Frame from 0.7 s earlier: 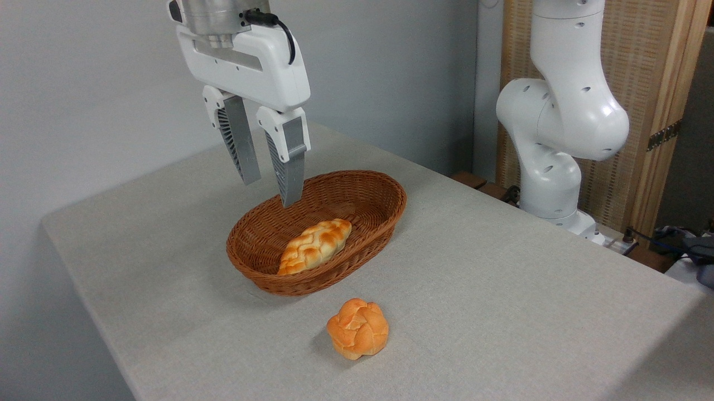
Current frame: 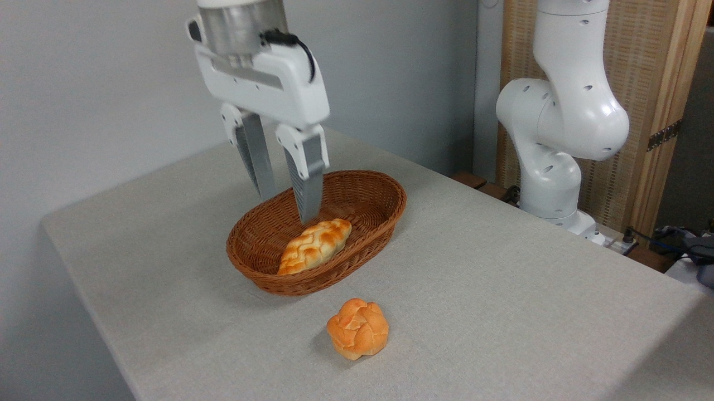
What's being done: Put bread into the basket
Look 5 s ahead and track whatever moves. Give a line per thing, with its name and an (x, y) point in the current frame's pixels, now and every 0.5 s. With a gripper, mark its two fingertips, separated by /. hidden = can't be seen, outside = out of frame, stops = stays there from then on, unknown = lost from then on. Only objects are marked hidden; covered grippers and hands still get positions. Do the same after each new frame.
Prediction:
round knotted bread roll: (358, 329) (358, 329) (357, 328) (355, 327) (352, 324) (350, 322) (348, 302) (343, 244) (337, 189) (352, 205) (357, 213)
white gripper with gray fingers: (267, 197)/(308, 222) (317, 264)/(362, 290) (345, 307)/(392, 335) (341, 314)/(385, 344) (342, 314)/(377, 339) (344, 316)/(372, 336) (342, 296)/(367, 314) (336, 235)/(356, 251) (334, 182)/(346, 196) (334, 189)/(351, 210) (314, 183)/(336, 212)

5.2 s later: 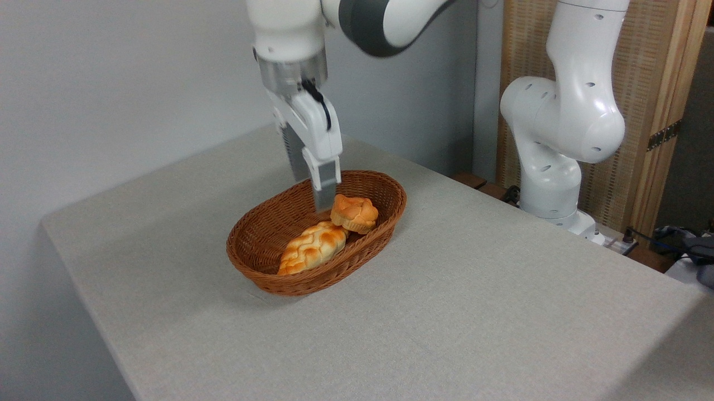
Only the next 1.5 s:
white gripper with gray fingers: (302, 179)/(325, 211) (274, 190)/(306, 218) (264, 183)/(299, 209) (264, 178)/(301, 203)

